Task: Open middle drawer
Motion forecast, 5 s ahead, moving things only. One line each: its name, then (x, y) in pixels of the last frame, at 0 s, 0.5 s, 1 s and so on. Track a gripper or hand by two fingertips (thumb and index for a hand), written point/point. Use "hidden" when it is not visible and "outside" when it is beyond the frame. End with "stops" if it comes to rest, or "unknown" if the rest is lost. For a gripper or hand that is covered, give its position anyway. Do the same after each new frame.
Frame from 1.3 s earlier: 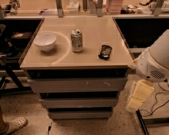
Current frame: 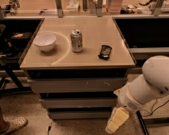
robot gripper: (114, 93)/(109, 131) (110, 96)/(104, 133) (107, 100)/(100, 134) (99, 105)/(92, 134) (94, 103)/(86, 134) (94, 104)/(86, 134) (92, 105)/(83, 134) (91, 100)/(81, 127) (92, 95)/(81, 121) (93, 95)/(82, 118) (93, 95)/(82, 118)

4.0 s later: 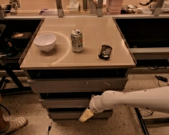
gray drawer: (79, 101) (79, 101) (79, 101) (79, 101) (79, 101) (79, 102) (78, 103) (79, 105) stops
robot gripper: (92, 95)/(81, 121) (93, 95)/(82, 118) (93, 95)/(82, 118) (93, 95)/(82, 118) (93, 95)/(82, 118) (93, 97)/(82, 120) (94, 100)/(82, 124) (96, 113)/(86, 134) (97, 115)/(86, 134) (96, 112)/(84, 134) (95, 106)/(82, 131)
human hand: outside (1, 86)/(3, 94) (4, 84)/(6, 93) (3, 94)/(2, 103) outside outside outside outside outside outside outside

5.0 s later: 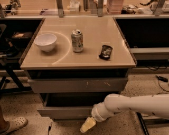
gray drawer: (79, 105) (79, 105) (79, 105) (79, 105) (79, 105) (79, 106) (79, 106) (79, 106) (79, 108) (79, 110) (79, 112)
robot gripper: (95, 106)/(82, 131) (93, 101)/(80, 125) (90, 100)/(78, 123) (88, 102)/(76, 124) (88, 105)/(77, 127) (88, 105)/(77, 127) (89, 106)/(77, 128) (89, 106)/(78, 128) (90, 108)/(78, 130) (91, 111)/(79, 134) (92, 114)/(81, 134)

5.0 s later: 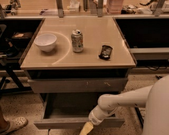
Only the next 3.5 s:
gray drawer: (79, 112) (79, 113) (79, 114) (79, 116) stops
robot gripper: (92, 114)/(81, 134) (94, 118)/(83, 134) (96, 121)/(85, 134) (97, 125)/(87, 134) (98, 126)/(88, 134) (99, 122)/(88, 134) (115, 122)/(101, 134) (130, 126)/(114, 134)

